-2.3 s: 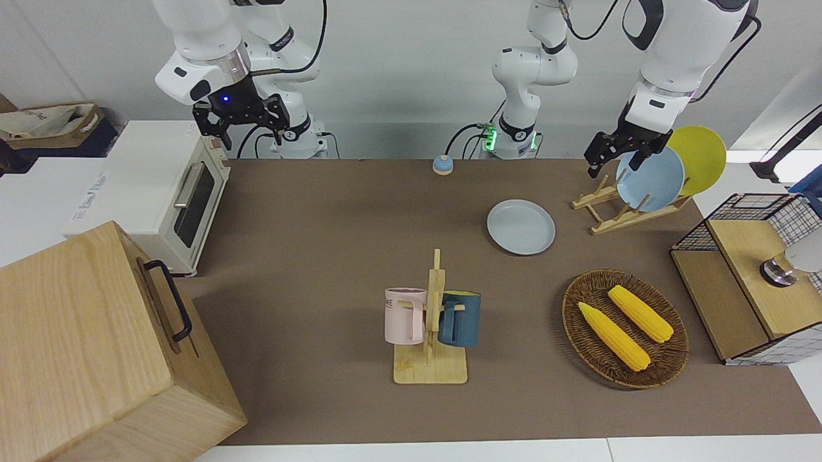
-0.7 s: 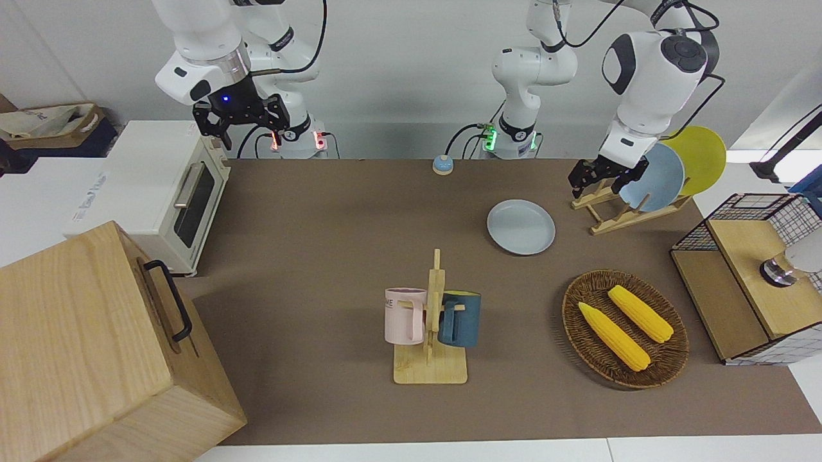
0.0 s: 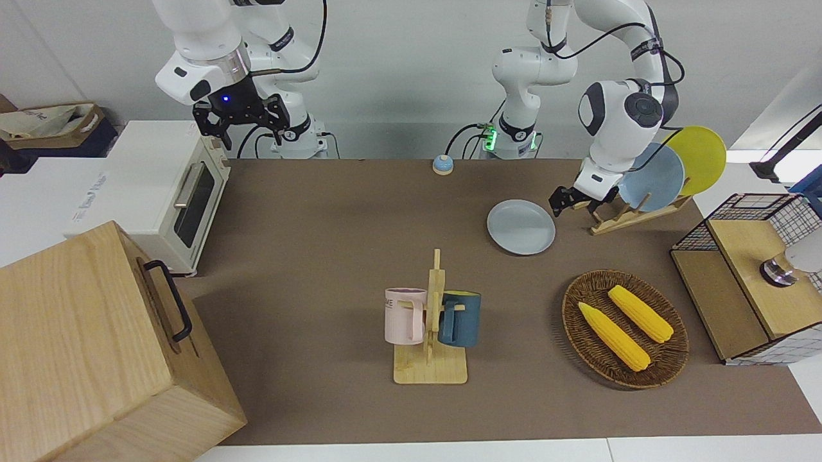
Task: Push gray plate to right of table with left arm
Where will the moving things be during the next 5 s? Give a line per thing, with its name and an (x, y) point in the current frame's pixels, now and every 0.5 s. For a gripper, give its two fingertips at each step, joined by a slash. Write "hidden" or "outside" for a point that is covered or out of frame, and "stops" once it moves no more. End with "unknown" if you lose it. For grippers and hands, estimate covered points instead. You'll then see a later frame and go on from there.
gray plate: (521, 227) (522, 228) (522, 228) (523, 231) (524, 236) (521, 236) (513, 237) (497, 238) (470, 238) (442, 239) (418, 240)
robot's left gripper: (556, 214)/(588, 210) (547, 232)/(577, 227) (544, 236)/(569, 232) (550, 235)/(556, 234) (552, 233)/(553, 233) (552, 232)/(553, 232) (541, 232)/(542, 232) (528, 232)/(529, 232) (497, 232)/(498, 232) (474, 232)/(475, 232) (445, 230)/(446, 230)

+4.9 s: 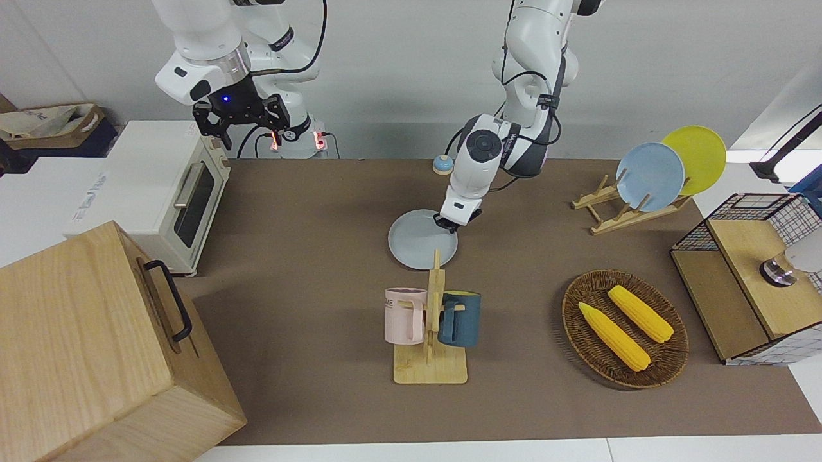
gray plate: (423, 240) (404, 238) (385, 237) (371, 235) (355, 232) (345, 232) (338, 232) stops
robot's left gripper: (452, 230)/(453, 230) (433, 230)/(434, 230) (413, 226)/(414, 226) (394, 224)/(395, 224) (378, 220)/(379, 220) (368, 221)/(369, 221) (366, 224)/(373, 222) (354, 227)/(382, 216) (357, 217)/(386, 205) (394, 191)/(427, 179) (453, 174)/(489, 163)

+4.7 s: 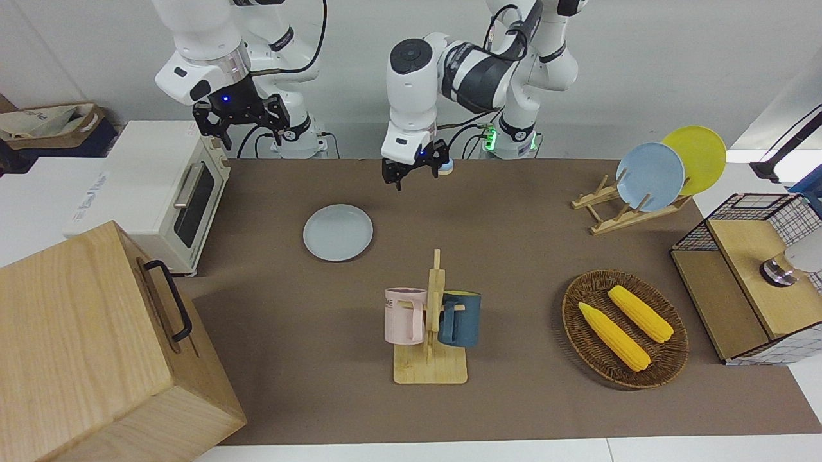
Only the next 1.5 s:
robot's left gripper: (413, 184)/(447, 173) (477, 166)/(514, 156) (532, 160)/(570, 151) (571, 163)/(611, 162)

